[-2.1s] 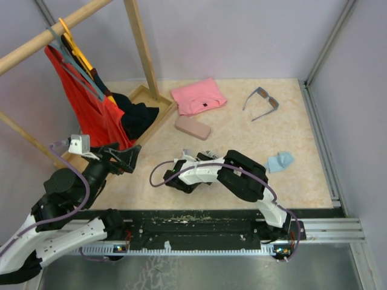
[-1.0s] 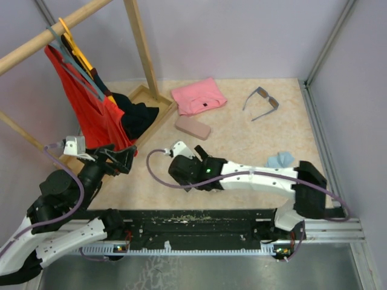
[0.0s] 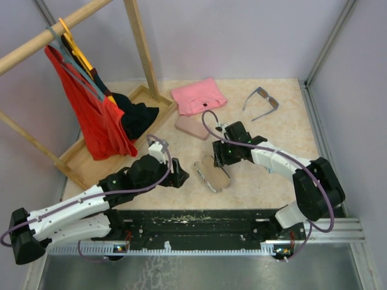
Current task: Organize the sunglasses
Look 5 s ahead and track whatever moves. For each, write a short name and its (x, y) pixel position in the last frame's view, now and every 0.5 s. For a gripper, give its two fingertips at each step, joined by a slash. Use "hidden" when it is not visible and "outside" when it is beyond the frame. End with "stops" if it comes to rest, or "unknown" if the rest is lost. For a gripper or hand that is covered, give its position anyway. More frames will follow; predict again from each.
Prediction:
robot's left gripper: (172, 171)/(188, 174) (172, 170)/(188, 173) (173, 172)/(189, 176) (174, 176)/(188, 180) (185, 190)/(194, 193) (190, 186)/(200, 188) (193, 179)/(203, 181) (188, 173)/(197, 174) (187, 166)/(198, 168) (184, 173)/(195, 175) (188, 175)/(197, 177)
robot's right gripper: (215, 165)/(224, 162) (219, 168)/(221, 167) (221, 166)/(225, 167) (220, 162)/(230, 168) (233, 146)/(239, 147) (224, 152)/(229, 152) (223, 159)/(226, 159) (221, 167)/(225, 167) (224, 166)/(230, 167) (222, 169)/(230, 170) (221, 171)/(226, 171)

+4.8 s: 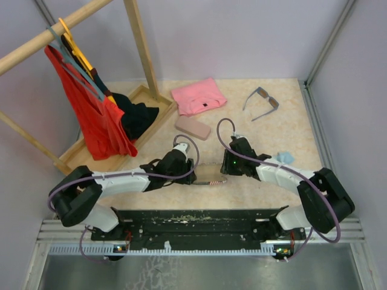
tan-lined glasses case with striped edge: (209, 173) (207, 166) (205, 159) (204, 152) (203, 147) stops
light blue cleaning cloth: (279, 162) (279, 162) (279, 162) (279, 162) (279, 162) (279, 162) (279, 162) (279, 162) hidden hidden (228, 161)
robot's left gripper: (186, 176)/(196, 177) (188, 170)/(197, 171) (188, 156)/(197, 157) (191, 143)/(200, 145) (189, 136)/(200, 139) (183, 129)/(200, 133) (160, 137)/(179, 138) (158, 158)/(173, 159) stops
robot's right gripper: (221, 171)/(227, 171) (218, 165)/(223, 166) (215, 156)/(219, 156) (218, 147)/(221, 148) (216, 144)/(219, 145) (216, 142)/(224, 145) (250, 137)/(262, 143) (268, 161)/(278, 167) (267, 169)/(274, 172) (271, 168)/(271, 168) (226, 165)/(226, 165)

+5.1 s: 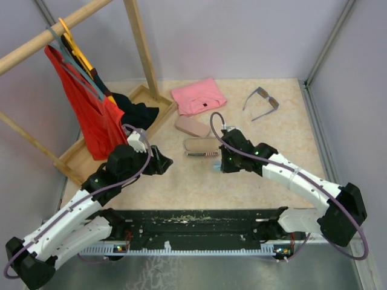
light blue cleaning cloth: (221, 166) (193, 169) (199, 183) (199, 183) (199, 183) (200, 183) (202, 186) (200, 189) (197, 191) stops
robot's left gripper: (158, 159)/(171, 160) (156, 160)/(169, 161) (155, 164)/(169, 165) (168, 174)/(178, 174) (179, 185)/(188, 187) (186, 181)/(193, 182) (193, 182)/(193, 182) (186, 192)/(189, 193) (172, 189)/(177, 190) (167, 190)/(171, 190) (166, 191)/(170, 191)
robot's right gripper: (222, 169)/(222, 168) (192, 170)/(193, 170) (219, 188)/(230, 183) (216, 179)/(226, 177) (216, 188)/(224, 188) (211, 194)/(218, 196) (213, 192)/(213, 192) (217, 184)/(221, 185) (208, 190)/(214, 186) (202, 201)/(207, 196) (201, 202)/(207, 197)

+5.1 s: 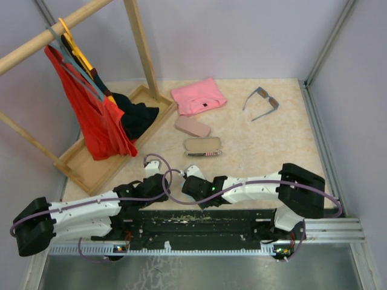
robot's left gripper: (165, 191)/(169, 191) (164, 190)/(168, 190) (164, 188)/(173, 188) (170, 184)/(180, 184) (174, 181)/(184, 181) (177, 183)/(186, 184) (181, 184)/(188, 185) (183, 184)/(186, 185) (185, 182)/(185, 182) stops
robot's right gripper: (201, 202)/(206, 198) (203, 199)/(203, 199) (204, 192)/(204, 192) (207, 186)/(207, 186) (209, 184)/(209, 184) (209, 185)/(210, 185) (209, 185)/(210, 185) (210, 185)/(210, 185) (210, 184)/(210, 184) (210, 181)/(211, 181) (211, 180)/(211, 179)

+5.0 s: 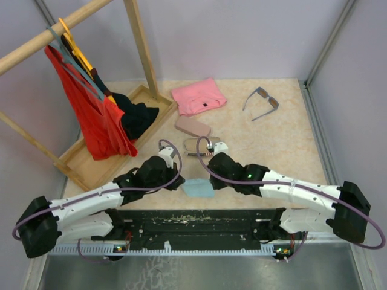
robot's left gripper: (184, 180)/(184, 180) (187, 174)/(187, 174) (188, 167)/(188, 167) (186, 172)/(186, 172) (185, 173)/(186, 173) (184, 176)/(186, 176) (183, 179)/(186, 180) (184, 180)/(187, 181) stops
robot's right gripper: (211, 180)/(211, 180) (215, 171)/(215, 171) (214, 169)/(214, 169) (213, 178)/(214, 178) (210, 181)/(211, 181) (211, 185)/(211, 185) stops

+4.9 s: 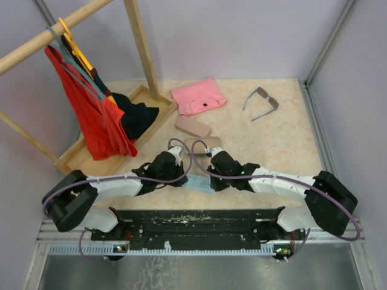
robot's left gripper: (187, 179)/(187, 180) (186, 180)/(187, 180) (187, 180)/(187, 180) (187, 178)/(187, 178) (187, 178)/(187, 178) (186, 178)/(186, 178) (182, 176)/(187, 177) (182, 178)/(187, 180) (186, 183)/(187, 183) (187, 189)/(187, 189) (178, 188)/(183, 189)
robot's right gripper: (211, 186)/(211, 186) (211, 186)/(211, 186) (211, 186)/(211, 186) (210, 186)/(210, 186) (211, 188)/(211, 188) (211, 190)/(211, 189) (211, 187)/(215, 185) (214, 183)/(219, 181) (215, 184)/(221, 182) (215, 184)/(221, 182) (213, 183)/(217, 182)

